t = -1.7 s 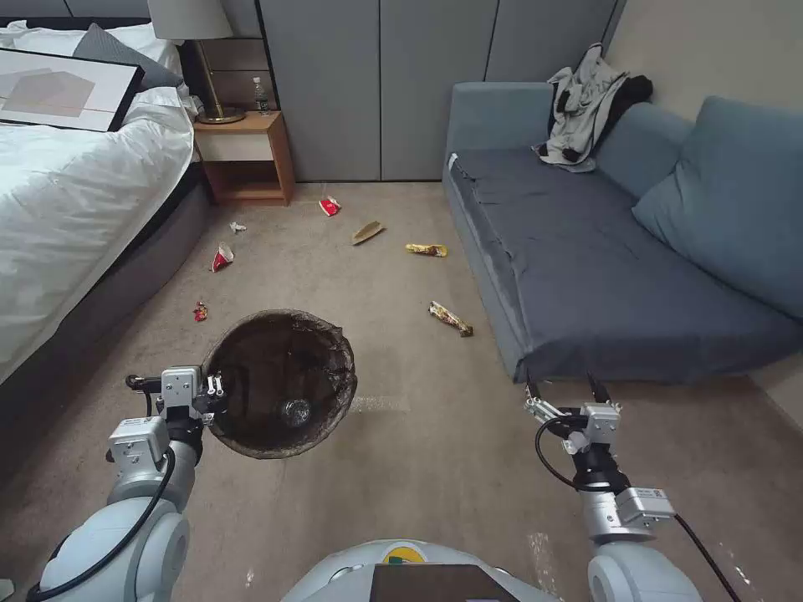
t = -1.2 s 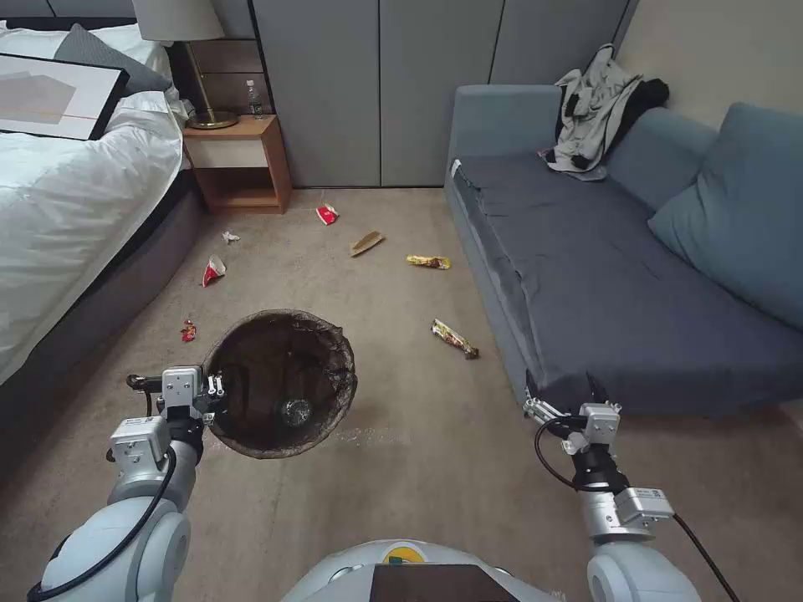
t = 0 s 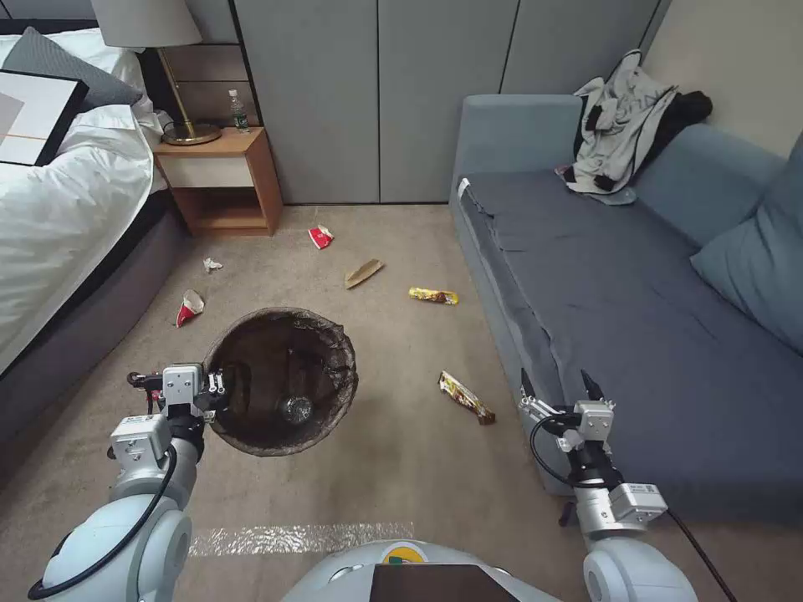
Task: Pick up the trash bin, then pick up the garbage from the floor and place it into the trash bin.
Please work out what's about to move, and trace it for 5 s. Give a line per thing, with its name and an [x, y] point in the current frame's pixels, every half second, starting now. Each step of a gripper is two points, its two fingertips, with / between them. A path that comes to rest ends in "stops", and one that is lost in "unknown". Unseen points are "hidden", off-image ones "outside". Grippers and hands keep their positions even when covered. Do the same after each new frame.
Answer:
brown and yellow snack wrapper: [467, 398] [469, 411] [471, 424] stops
yellow snack wrapper: [434, 296] [435, 303] [436, 310] stops
robot's right gripper: [581, 374]/[524, 372] [576, 371]/[520, 370] [562, 366]/[508, 370] [523, 364]/[479, 373] [500, 369]/[462, 379] [483, 376]/[448, 384] [477, 388]/[442, 393] [478, 401]/[444, 408] [478, 408]/[444, 417] [478, 414]/[445, 423] [478, 418]/[447, 427]

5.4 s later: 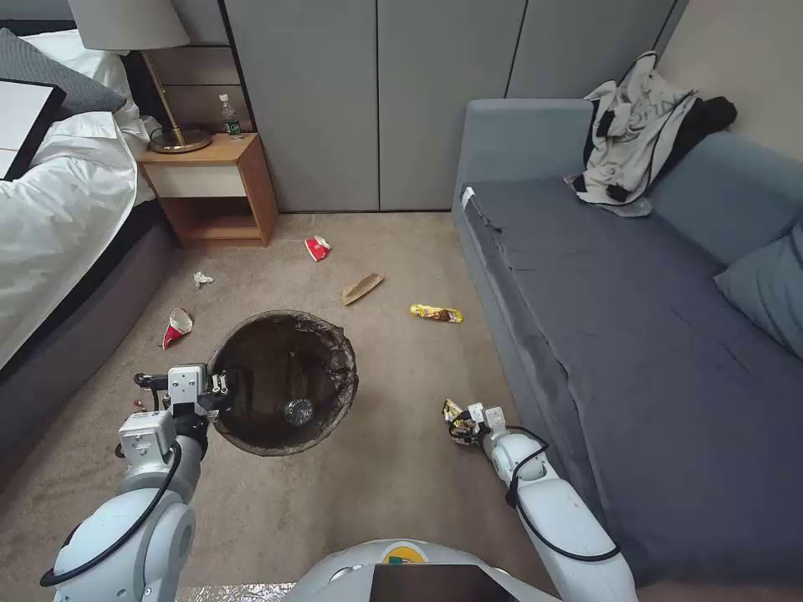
brown and yellow snack wrapper: [472, 430] [472, 427] [480, 407] [482, 360] [431, 325] [363, 339] [315, 361] [303, 371] [300, 378] stops
robot's right gripper: [478, 422]/[451, 429] [468, 423]/[459, 425] [472, 401]/[472, 401] [476, 350]/[476, 350] [429, 315]/[428, 315] [359, 332]/[358, 332] [310, 361]/[310, 362] [282, 366]/[281, 367] [286, 352]/[269, 373] [300, 340]/[263, 385] [316, 307]/[274, 351]

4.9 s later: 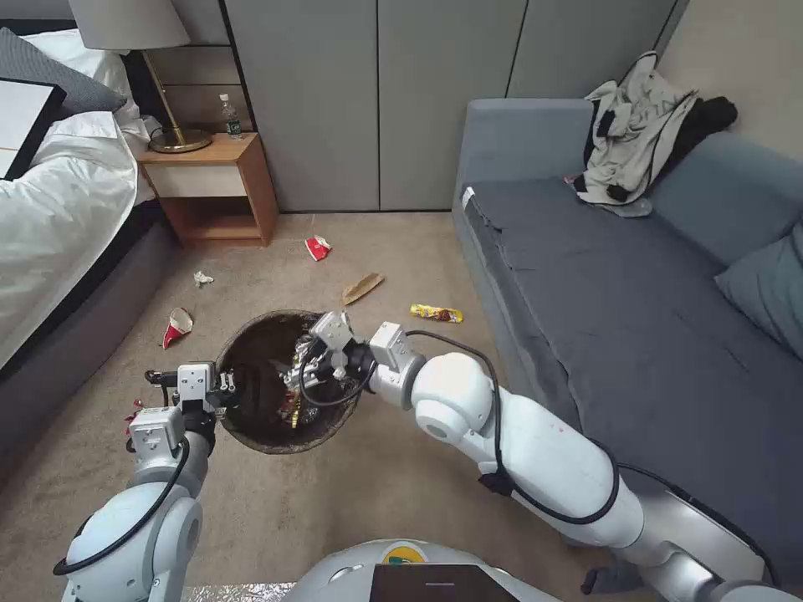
yellow snack wrapper: [437, 314] [437, 314] [437, 314] [437, 314] [437, 314] [437, 318] [439, 329] [442, 351] [444, 373] [450, 401] [455, 432]
robot's right gripper: [311, 316]/[270, 361] [367, 258]/[322, 294] [448, 275]/[402, 296] [519, 299]/[467, 307] [553, 336]/[498, 339] [565, 346]/[509, 347] [562, 347]/[507, 349] stops

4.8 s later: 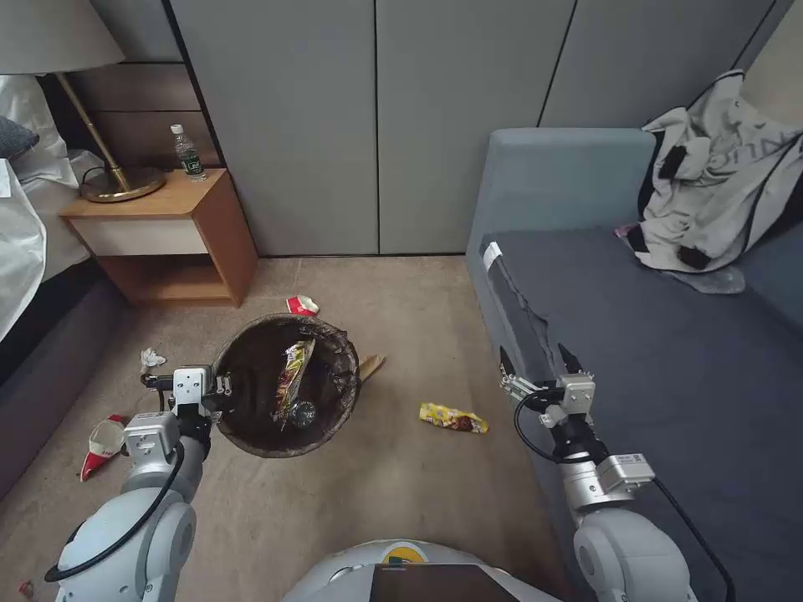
yellow snack wrapper: [453, 419] [459, 453] stops
robot's right gripper: [557, 348]/[502, 350] [554, 348]/[500, 351] [531, 357]/[482, 366] [497, 363]/[455, 379] [477, 378]/[443, 403] [482, 390]/[454, 418] [480, 394]/[454, 421] [467, 407]/[442, 434] [462, 416]/[437, 444] [453, 426]/[429, 455] [452, 434]/[428, 462]

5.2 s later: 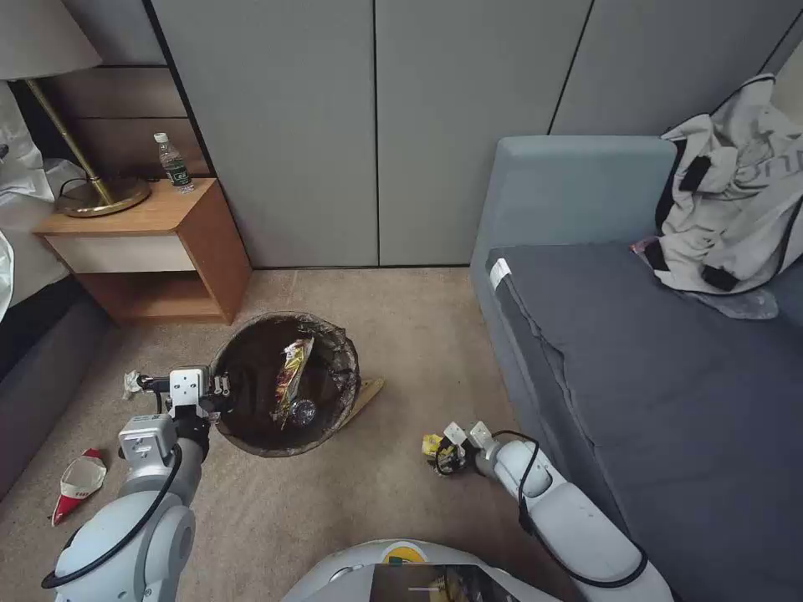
yellow snack wrapper: [459, 453] [459, 453] [459, 453] [459, 453] [458, 452] [456, 443] [458, 423] [460, 403] [449, 363] [422, 327] [389, 309]
robot's right gripper: [453, 437]/[428, 465] [454, 441]/[429, 469] [453, 441]/[428, 468] [453, 442]/[428, 469] [450, 444]/[427, 469] [440, 452]/[431, 462] [436, 455]/[436, 455] [444, 413]/[444, 413] [439, 361]/[439, 361] [407, 313]/[407, 313] [371, 306]/[371, 306]

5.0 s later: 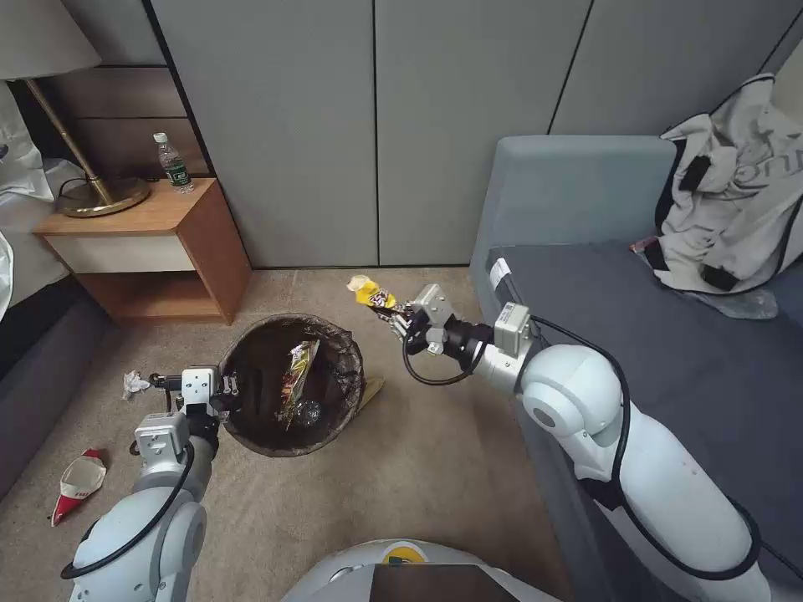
yellow snack wrapper: [389, 309] [338, 324] [296, 344] [289, 369] [281, 394] [272, 387] stops
robot's right gripper: [371, 306]/[371, 306] [326, 323]/[326, 323] [283, 347]/[283, 347] [265, 375]/[264, 375] [266, 366]/[253, 388] [281, 336]/[247, 391] [332, 277]/[292, 327] [424, 266]/[380, 293] [495, 290]/[447, 298] [529, 326]/[476, 329] [537, 342]/[482, 345]

